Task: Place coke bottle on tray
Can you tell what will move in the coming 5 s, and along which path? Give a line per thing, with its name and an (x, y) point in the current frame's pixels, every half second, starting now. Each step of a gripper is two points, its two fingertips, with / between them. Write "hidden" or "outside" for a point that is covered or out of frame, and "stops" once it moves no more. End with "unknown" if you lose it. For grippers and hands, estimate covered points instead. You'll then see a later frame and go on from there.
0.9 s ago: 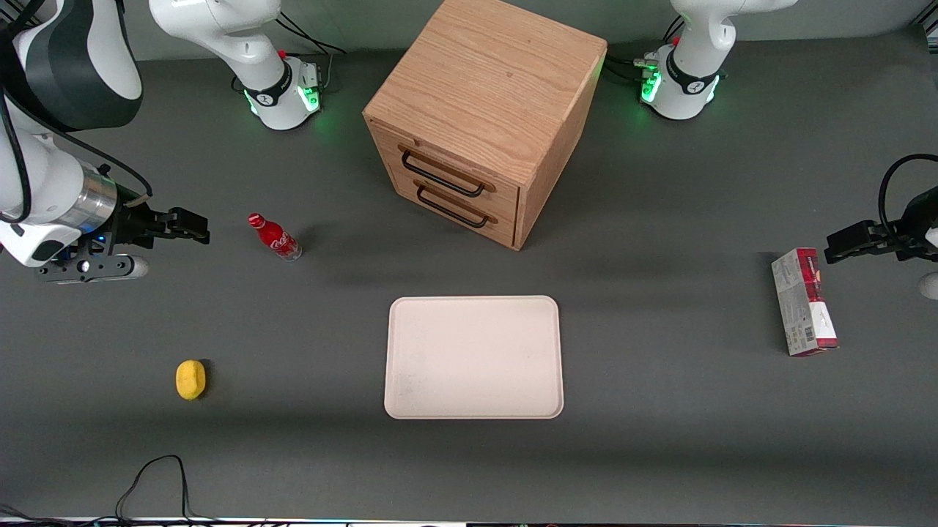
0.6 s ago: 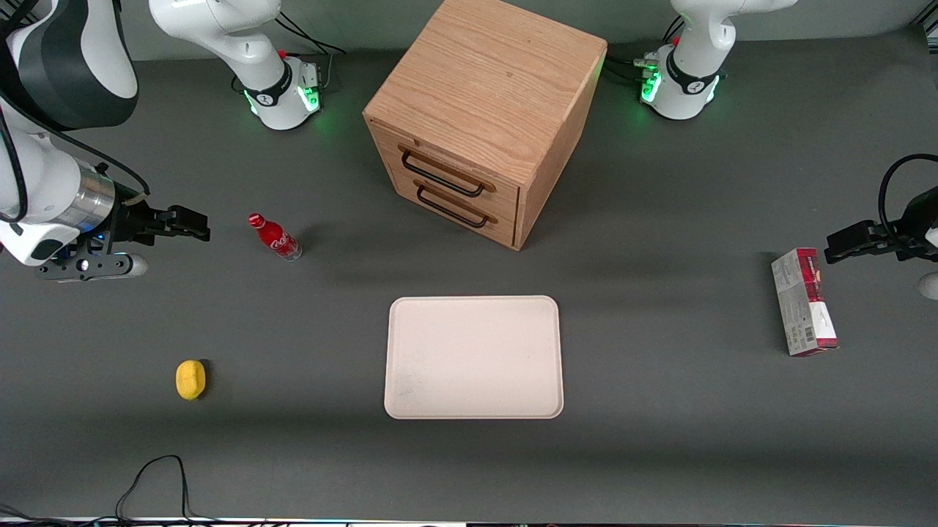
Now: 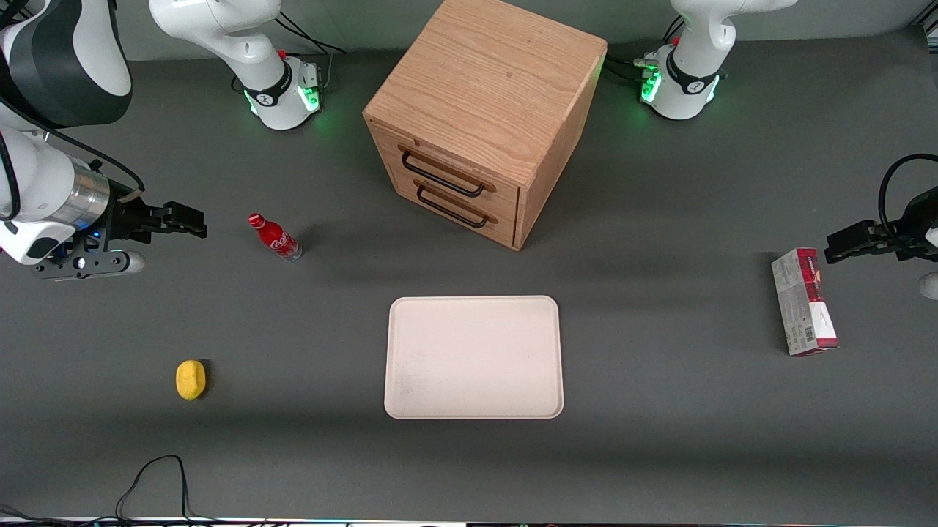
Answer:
red coke bottle: (276, 237) (276, 237) (276, 237) (276, 237) (276, 237) (276, 237) (276, 237) (276, 237) (266, 235) (230, 227) (211, 238)
gripper: (152, 238)/(204, 233) (150, 225)/(201, 219) (161, 172)/(208, 164) (176, 165)/(221, 157) (215, 202)/(256, 196) (235, 228)/(274, 223) (236, 227)/(275, 222) (248, 225)/(271, 222) (253, 224)/(266, 222) (211, 214)/(226, 212) (166, 222)/(184, 220)

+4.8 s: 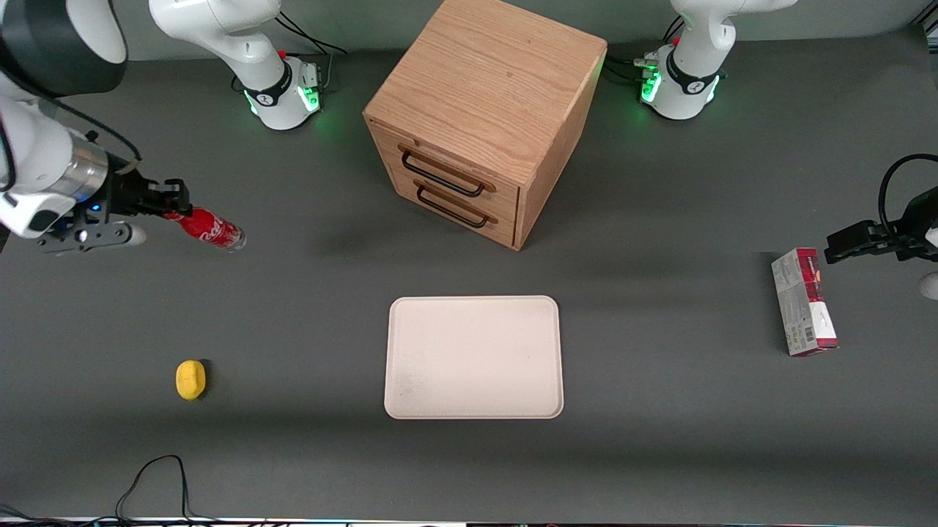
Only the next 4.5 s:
red coke bottle: (208, 228) (215, 253) (287, 313) (363, 373) (383, 377) (390, 379) (395, 381) stops
gripper: (173, 213)/(191, 211) (177, 242)/(195, 241) (280, 315)/(295, 318) (339, 364)/(352, 371) (361, 364)/(374, 371) (371, 365)/(384, 372) (378, 367)/(391, 374) (372, 363)/(403, 381) (359, 356)/(398, 378) (260, 298)/(308, 304)

